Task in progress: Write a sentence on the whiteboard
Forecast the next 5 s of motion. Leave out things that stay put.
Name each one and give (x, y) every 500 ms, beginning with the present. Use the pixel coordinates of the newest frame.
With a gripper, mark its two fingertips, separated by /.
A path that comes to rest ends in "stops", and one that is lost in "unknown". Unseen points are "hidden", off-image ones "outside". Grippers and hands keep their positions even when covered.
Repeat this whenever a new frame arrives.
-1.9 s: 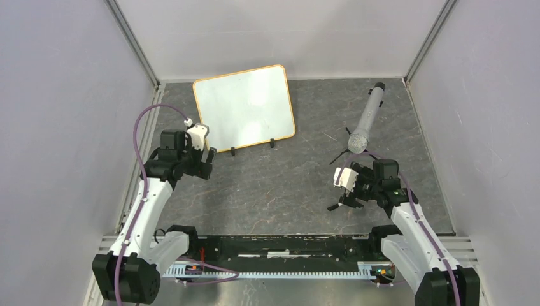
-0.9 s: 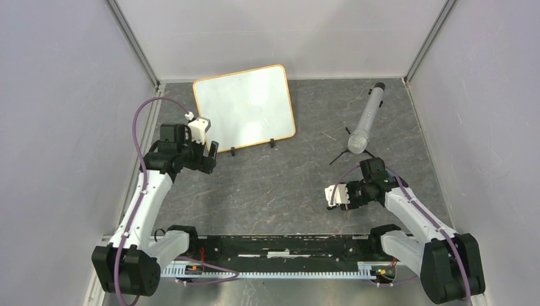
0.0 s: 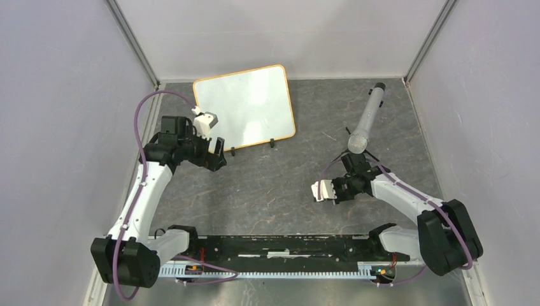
white marker pen: (336, 197) (316, 203) (312, 202) (309, 201) (305, 199) (298, 201) (281, 211) (269, 201) (261, 184) (261, 180) (260, 177)
black marker cap: hidden (302, 203) hidden hidden hidden hidden hidden hidden (245, 189) (244, 186) (243, 184)
robot's left gripper: (206, 153)/(225, 162) (234, 162)/(246, 179) (253, 184)/(252, 205) (263, 192)/(257, 207) (273, 195)/(267, 208) (275, 206)/(275, 206) (262, 211)/(262, 211) (255, 202)/(255, 202) (247, 190)/(247, 190) (247, 187)/(247, 187) (246, 186)/(246, 186)
robot's right gripper: (332, 197)/(332, 197) (313, 202)/(313, 202) (294, 203)/(294, 203) (286, 207)/(286, 207) (285, 210)/(285, 210) (286, 212)/(285, 210) (298, 204)/(300, 191) (311, 189)/(311, 175) (327, 181)/(325, 165) (334, 174)/(327, 161) (338, 170)/(332, 163)

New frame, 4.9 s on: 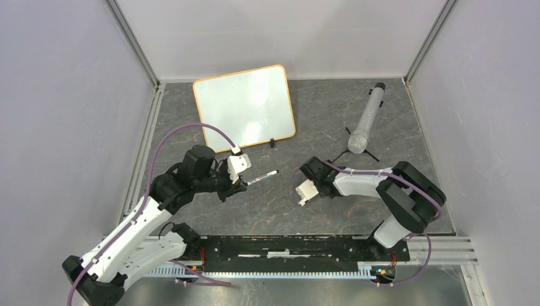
white marker pen: (260, 178) (259, 169) stops
grey microphone on tripod: (365, 121) (365, 121) (363, 120) (360, 118) (359, 118) (363, 118) (370, 117) (382, 109) (393, 100) (390, 95) (387, 91)
robot's right gripper: (338, 171)/(331, 162) (338, 161)/(338, 161) (346, 160)/(338, 152) (339, 162)/(329, 152) (335, 159)/(326, 149) (336, 153)/(335, 152) (340, 152)/(340, 152) (348, 144)/(348, 144) (354, 128)/(354, 128) (354, 114)/(354, 114) (354, 111)/(354, 111)

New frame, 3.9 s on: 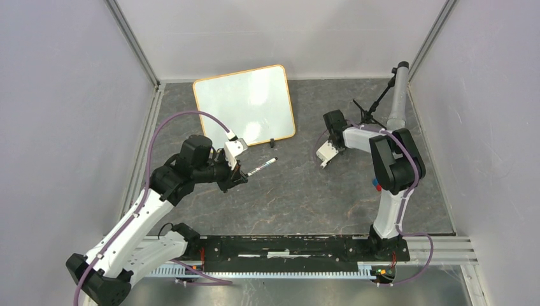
grey microphone on tripod: (393, 101) (390, 96) (387, 92) (385, 87) (382, 83) (379, 78) (376, 74) (373, 69) stops
robot's right gripper: (353, 132)/(353, 132) (353, 117)/(353, 117) (354, 112)/(354, 112) (352, 110)/(352, 110) (351, 108)/(351, 108) (351, 106)/(349, 104) (351, 108)/(342, 99) (341, 126)/(328, 116) (350, 149)/(334, 135) (318, 172)/(318, 148) (294, 178)/(296, 162)

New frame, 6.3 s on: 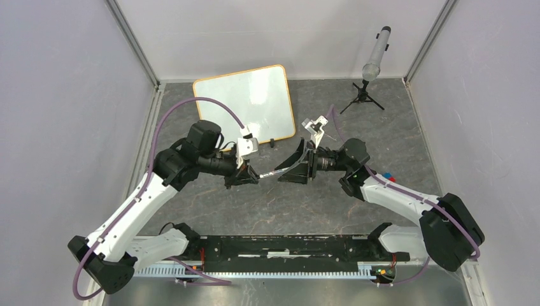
white marker pen: (273, 173) (275, 177) (276, 178) (277, 180) (281, 179) (291, 173) (302, 171) (305, 176) (308, 179) (311, 175) (320, 171)
black marker cap: (255, 178) (256, 181) (256, 182) (256, 183) (256, 183) hidden hidden hidden hidden (195, 196) (195, 196)
robot's left gripper: (259, 179)/(259, 179) (260, 182)/(260, 182) (260, 184)/(260, 184) (259, 186)/(259, 186) (258, 186)/(258, 186) (247, 193)/(247, 193) (209, 192)/(209, 192) (195, 193)/(195, 194) (193, 189)/(197, 196) (201, 172)/(207, 187) (227, 153)/(239, 160)
robot's right gripper: (276, 177)/(274, 169) (272, 181)/(270, 173) (269, 183)/(268, 177) (268, 182)/(267, 179) (267, 180)/(267, 180) (284, 165)/(284, 164) (299, 170)/(299, 169) (304, 177)/(304, 176) (304, 179)/(305, 178) (307, 174)/(307, 173) (317, 170)/(317, 169)

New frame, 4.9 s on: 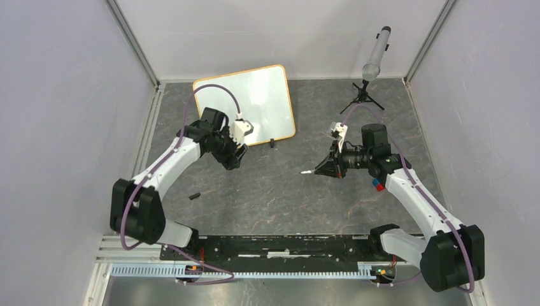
yellow-framed whiteboard: (245, 108) (245, 108) (245, 108) (247, 107) (248, 107) (248, 107) (248, 107) (248, 109) (249, 117) (249, 124) (249, 124)
white marker pen: (320, 171) (322, 172) (323, 172) (324, 174) (329, 176) (335, 176) (339, 175) (343, 174) (347, 173) stops
robot's left gripper: (228, 154)/(238, 165) (222, 149)/(236, 150) (230, 155)/(243, 154) (246, 157)/(259, 159) (254, 152)/(259, 164) (253, 158)/(249, 165) (252, 155)/(247, 161) (252, 157)/(251, 158) (264, 170)/(263, 171) (270, 199)/(270, 199) (275, 172)/(266, 179)
robot's right gripper: (315, 170)/(315, 169) (319, 171)/(319, 171) (319, 171)/(319, 170) (319, 172)/(320, 171) (322, 175)/(323, 174) (329, 175)/(330, 174) (332, 174)/(333, 173) (337, 171)/(338, 170) (342, 172)/(343, 171) stops

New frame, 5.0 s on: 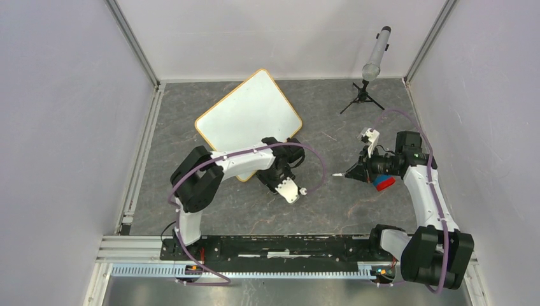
yellow-framed whiteboard: (249, 124) (249, 124) (252, 128) (271, 148) (273, 158) stops
white marker pen: (351, 175) (352, 176) (353, 175) (353, 174) (354, 176) (351, 174) (340, 173) (327, 158) stops
robot's left gripper: (272, 172)/(263, 180) (265, 169)/(260, 174) (262, 175)/(260, 176) (272, 197)/(270, 198) (280, 208)/(271, 213) (291, 199)/(276, 219) (265, 137)/(277, 158) (238, 114)/(251, 120) (261, 113)/(264, 114) (269, 117)/(272, 117) (275, 123)/(277, 123)
robot's right gripper: (346, 173)/(346, 172) (346, 174)/(347, 174) (347, 173)/(348, 172) (348, 173)/(349, 172) (348, 174)/(349, 173) (348, 171)/(348, 170) (335, 173)/(335, 172) (324, 157)/(324, 156) stops

